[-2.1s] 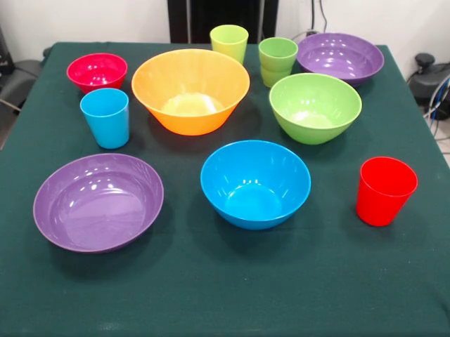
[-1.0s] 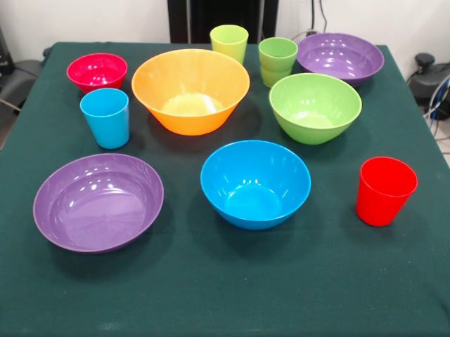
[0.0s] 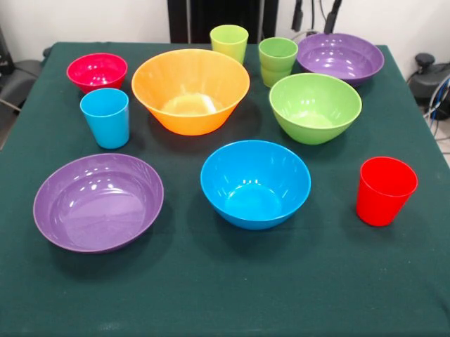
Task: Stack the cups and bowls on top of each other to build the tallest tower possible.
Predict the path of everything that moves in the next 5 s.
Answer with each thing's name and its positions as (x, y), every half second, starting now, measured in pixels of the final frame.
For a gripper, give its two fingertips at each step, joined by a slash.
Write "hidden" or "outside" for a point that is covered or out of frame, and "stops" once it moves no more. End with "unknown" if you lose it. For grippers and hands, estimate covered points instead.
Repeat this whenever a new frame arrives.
lime green cup: (229, 46) (229, 46) (229, 46) (226, 42) (216, 33) (213, 33) (210, 34) (207, 34) (200, 36) (195, 37) (193, 38)
ribbed green cup: (277, 62) (277, 62) (267, 62) (255, 64) (249, 65) stops
large orange bowl: (191, 91) (191, 91) (191, 91) (191, 91) (191, 91) (191, 91) (191, 91) (191, 91) (191, 91) (193, 91) (205, 93)
gripper: (327, 33)/(303, 31) (306, 48)/(284, 45) (280, 72)/(259, 69) (266, 81)/(246, 79) (264, 75)/(244, 73) (271, 59)/(250, 57) (279, 48)/(258, 46) (262, 54)/(241, 52) (236, 73)/(215, 71) (230, 98)/(208, 97) (245, 109)/(223, 109)

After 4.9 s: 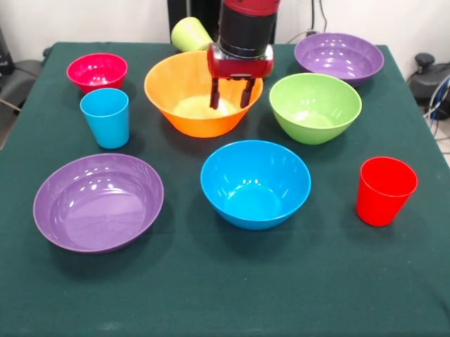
large orange bowl: (203, 93) (212, 95) (212, 95) (212, 95) (212, 95) (212, 95) (212, 95) (204, 95) (196, 89) (192, 86) (192, 86)
green bowl: (315, 108) (315, 108) (315, 108) (315, 108) (315, 108) (315, 108) (315, 108) (294, 89) (281, 80) (277, 78) (277, 78)
gripper: (242, 108)/(220, 108) (256, 106)/(233, 106) (279, 86)/(255, 86) (314, 73)/(290, 74) (317, 70)/(295, 72) (304, 77)/(283, 78) (289, 87)/(268, 88) (266, 98)/(245, 99) (249, 108)/(228, 109) stops

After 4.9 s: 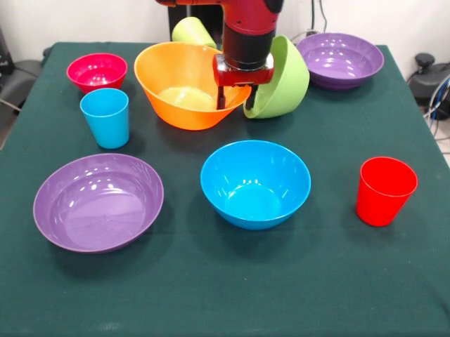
gripper: (247, 109)/(227, 110) (247, 109)/(227, 110) (247, 109)/(227, 110) (247, 109)/(227, 110) (247, 109)/(227, 110) (247, 109)/(227, 111) (247, 109)/(227, 111) (247, 110)/(227, 111) (248, 111)/(227, 112) (254, 113)/(233, 114) (251, 112)/(240, 113)

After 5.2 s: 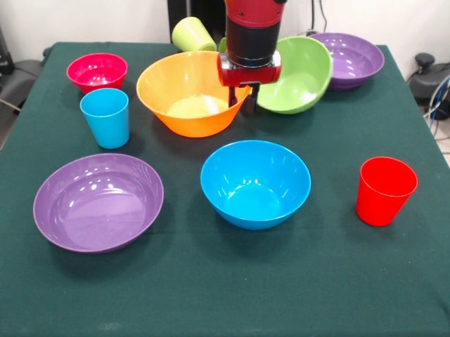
large orange bowl: (194, 93) (194, 93) (200, 94) (255, 66) (304, 33) (297, 31) (267, 39) (246, 54) (245, 70) (261, 79) (267, 97)
green bowl: (290, 75) (292, 78) (290, 87) (290, 88) (290, 88) (290, 88) (290, 88) (290, 88) (290, 88) (290, 88) hidden
gripper: (250, 112)/(240, 113) (249, 112)/(240, 113) (252, 100)/(252, 100) (313, 62)/(313, 62) (365, 22)/(365, 22) (362, 22)/(362, 22) (324, 39)/(324, 39) (303, 61)/(303, 61) (306, 76)/(306, 76) (330, 81)/(330, 81) (334, 101)/(334, 101)

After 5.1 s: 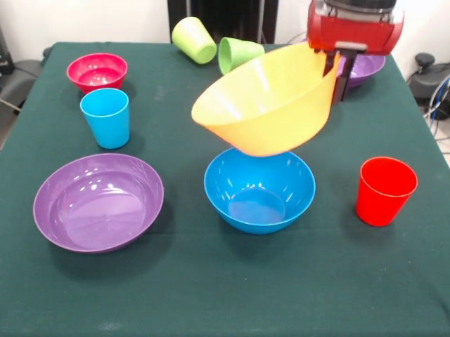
large orange bowl: (268, 99) (257, 128) (251, 151) (260, 156) (262, 156) (267, 156) stops
blue bowl: (259, 188) (258, 183) (258, 178) (260, 181) stops
gripper: (334, 102)/(334, 102) (316, 138)/(316, 138) (308, 150)/(308, 150) (321, 160)/(293, 157) (320, 158)/(292, 156) (332, 100)/(301, 95) (350, 63)/(315, 58) (356, 75)/(322, 72) (354, 88)/(323, 86) (352, 103)/(325, 102) (355, 128)/(330, 126)

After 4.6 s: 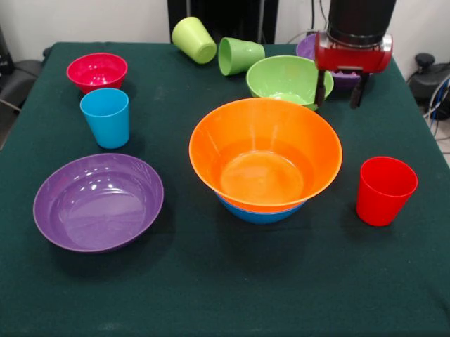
ribbed green cup: (240, 56) (240, 56) (240, 56) (240, 56) (240, 56) (240, 56) (240, 56) (240, 56) (240, 53) (239, 50) (238, 46)
green bowl: (290, 88) (290, 88) (290, 88) (290, 88) (290, 88) (290, 88) (290, 88) (273, 81) (254, 77) stops
shallow purple bowl: (340, 60) (340, 60) (340, 60) (340, 60) (340, 60) (340, 60) (340, 60) (340, 60) (347, 47) (359, 45) (371, 46)
gripper: (352, 107)/(325, 105) (356, 131)/(331, 129) (356, 140)/(330, 138) (356, 141)/(329, 138) (355, 141)/(329, 139) (358, 147)/(332, 145) (367, 120)/(343, 119) (349, 81)/(326, 81) (324, 82)/(303, 82) (321, 77)/(302, 77) (327, 69)/(308, 69)

